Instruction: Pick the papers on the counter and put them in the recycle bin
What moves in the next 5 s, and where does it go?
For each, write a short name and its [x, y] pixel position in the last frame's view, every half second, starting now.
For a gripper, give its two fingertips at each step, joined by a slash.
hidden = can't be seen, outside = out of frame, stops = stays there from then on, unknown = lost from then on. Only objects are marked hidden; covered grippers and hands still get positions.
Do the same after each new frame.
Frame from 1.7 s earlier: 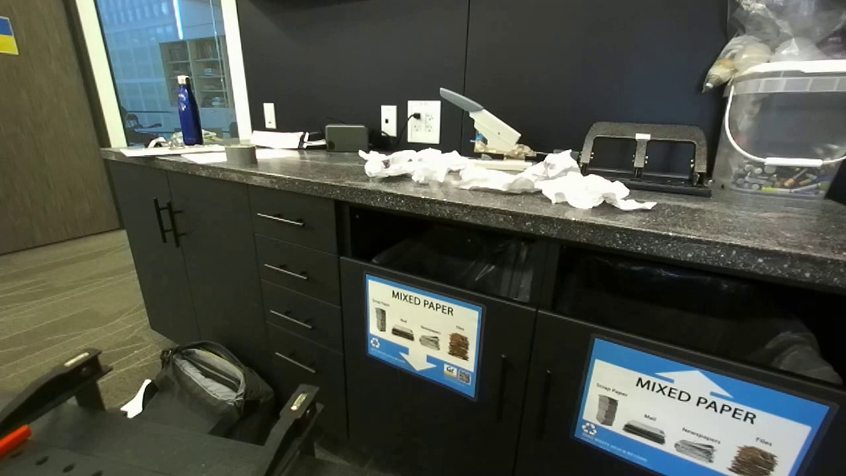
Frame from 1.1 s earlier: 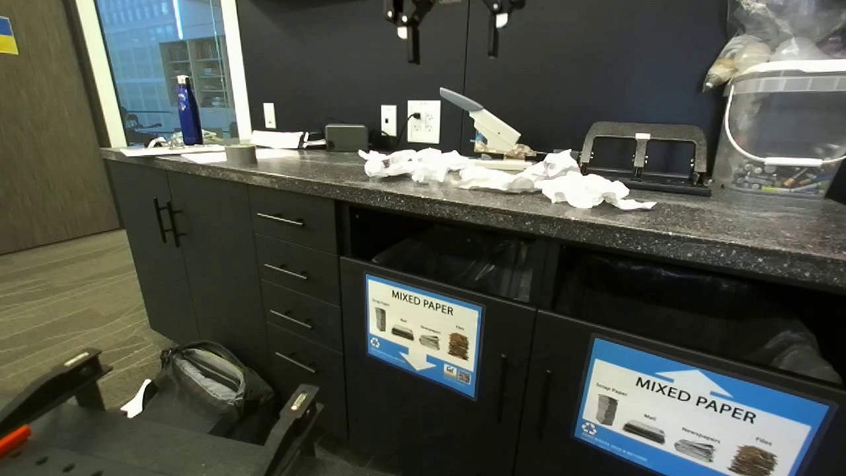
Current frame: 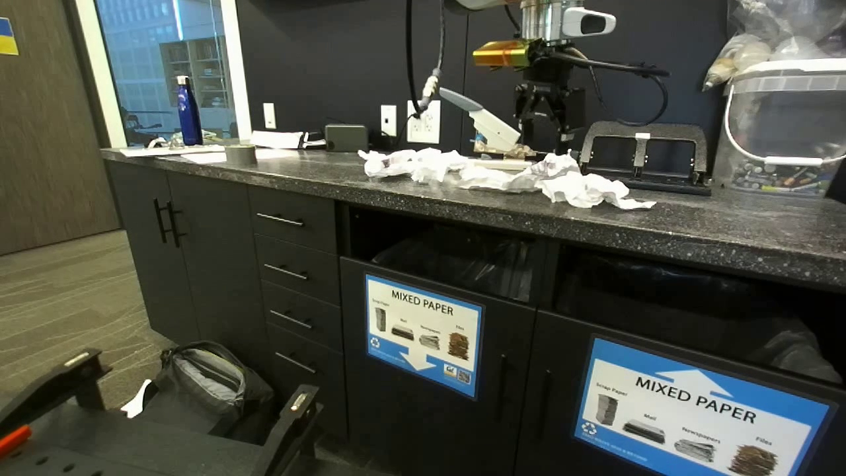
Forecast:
crumpled white paper: [594, 192] [594, 192] [596, 193] [609, 195] [607, 198] [596, 200] [558, 212] [474, 296] [430, 336] [431, 308] [438, 289]
gripper: [562, 154]/[529, 145] [608, 167]/[582, 160] [601, 185]/[577, 181] [612, 203]/[592, 198] [600, 204]/[593, 202] [586, 209]/[578, 208] [547, 221]/[536, 219] [462, 306]/[452, 302] [420, 345]/[411, 341] [418, 324]/[411, 322] [432, 282]/[426, 281]

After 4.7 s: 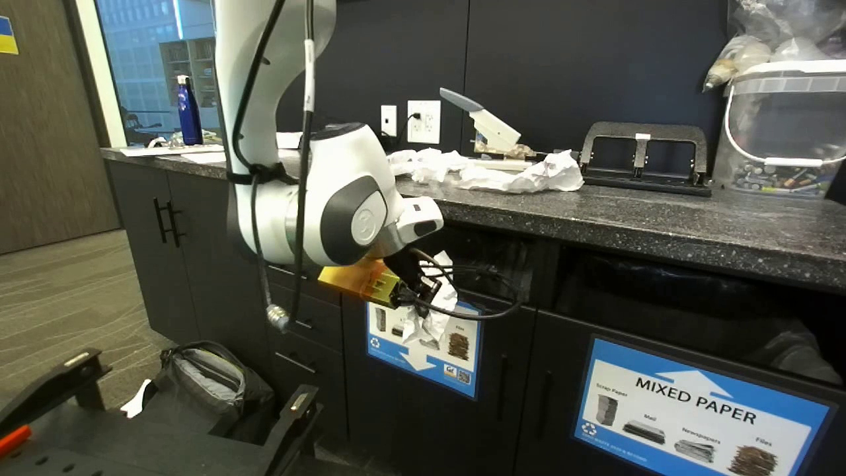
crumpled white paper: [431, 299] [441, 285] [451, 270] [458, 261] [452, 270] hidden hidden hidden hidden hidden hidden
gripper: [422, 313]/[415, 311] [436, 270]/[430, 268] [440, 262]/[435, 260] [458, 259]/[448, 255] [469, 263]/[440, 254] [459, 266]/[426, 258] [469, 263]/[435, 258] [443, 270]/[408, 267] [448, 267]/[411, 262] [430, 275]/[387, 272] [414, 189]/[372, 187]

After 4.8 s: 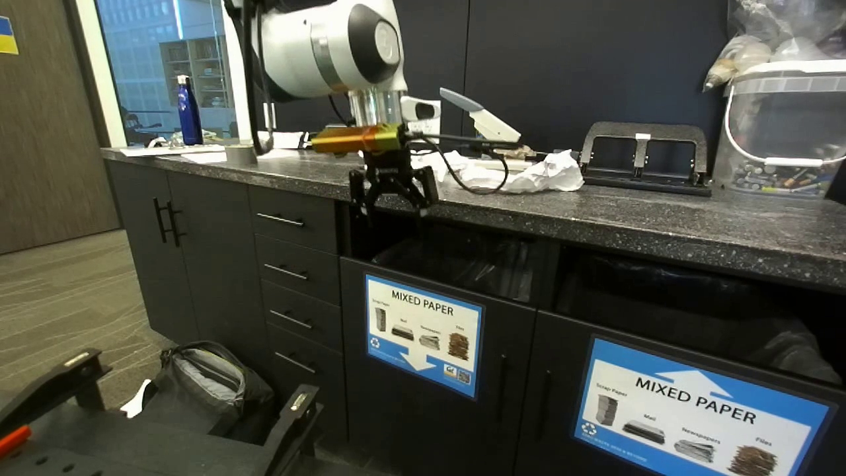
long crumpled white paper: [526, 175] [526, 175] [526, 175] [526, 175] [526, 175] [526, 175] [526, 175] [525, 174] [520, 174] [511, 174] [464, 216]
gripper: [421, 228]/[376, 227] [420, 149]/[385, 146] [454, 137]/[433, 133] [486, 150]/[472, 150] [491, 148]/[486, 142] [487, 173]/[486, 164] [493, 188]/[492, 177] [494, 190]/[494, 180] [498, 191]/[496, 188] [497, 193]/[492, 191] [486, 199]/[479, 198]

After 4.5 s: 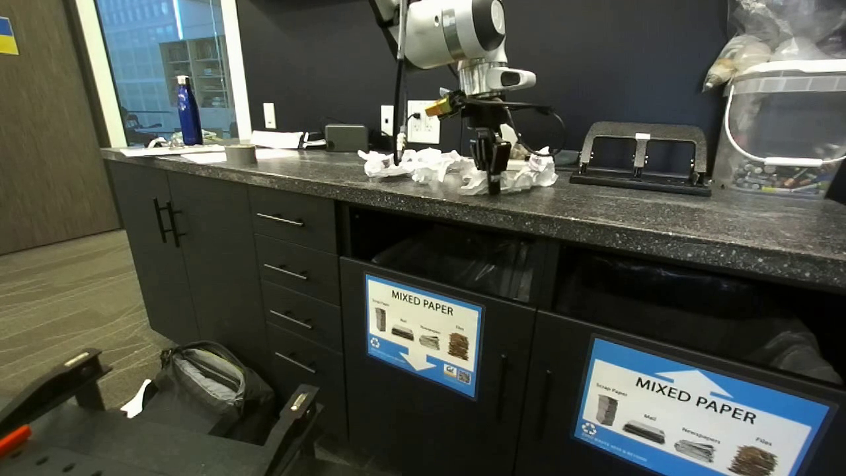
long crumpled white paper: [510, 175] [461, 219] [412, 263] [378, 304] [398, 327] [408, 322] [417, 293] [424, 282] [431, 270] [437, 266] [442, 263]
gripper: [496, 193]/[492, 192] [485, 200]/[478, 199] [436, 244]/[427, 241] [380, 332]/[369, 328] [405, 345]/[394, 342] [412, 338]/[402, 336] [422, 301]/[413, 300] [432, 291]/[424, 290] [440, 280]/[432, 279] [443, 272]/[436, 271] [447, 265]/[440, 263]

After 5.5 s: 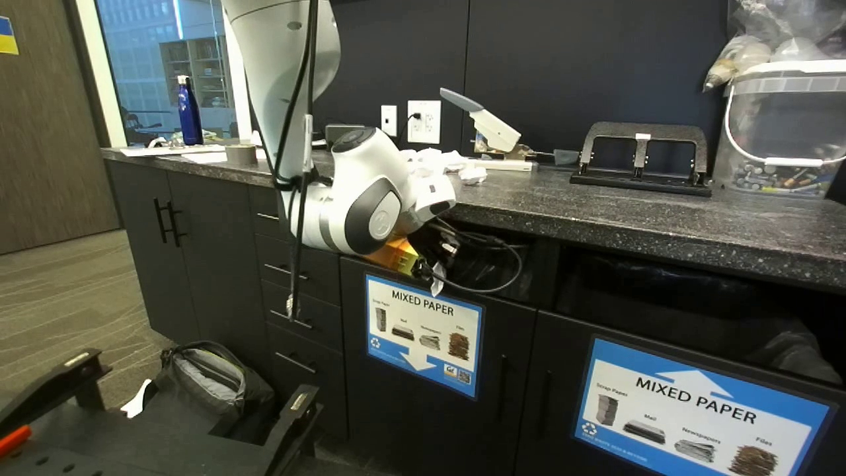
gripper: [449, 268]/[443, 266] [453, 272]/[446, 270] [457, 272]/[447, 269] [462, 273]/[434, 264] [437, 275]/[404, 267] [421, 220]/[383, 218] [402, 159]/[362, 159] [408, 137]/[372, 135] [423, 139]/[394, 136] [443, 139]/[417, 134] [462, 155]/[437, 148]

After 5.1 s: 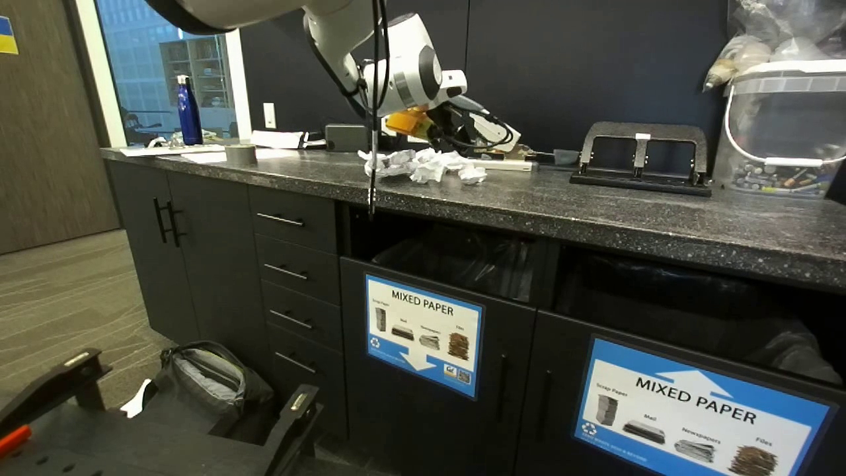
crumpled white paper wad: [431, 160] [431, 160] [438, 161] [439, 162] [434, 160] [427, 148] [425, 134] [434, 124] [444, 110] [438, 125] [416, 165]
gripper: [464, 158]/[439, 151] [467, 170]/[442, 157] [466, 171]/[450, 163] [457, 168]/[454, 167] [451, 168]/[446, 167] [440, 149]/[436, 149] [445, 125]/[440, 126] [448, 114]/[444, 115] [464, 83]/[459, 86] [459, 87]/[454, 91] [436, 137]/[430, 142]

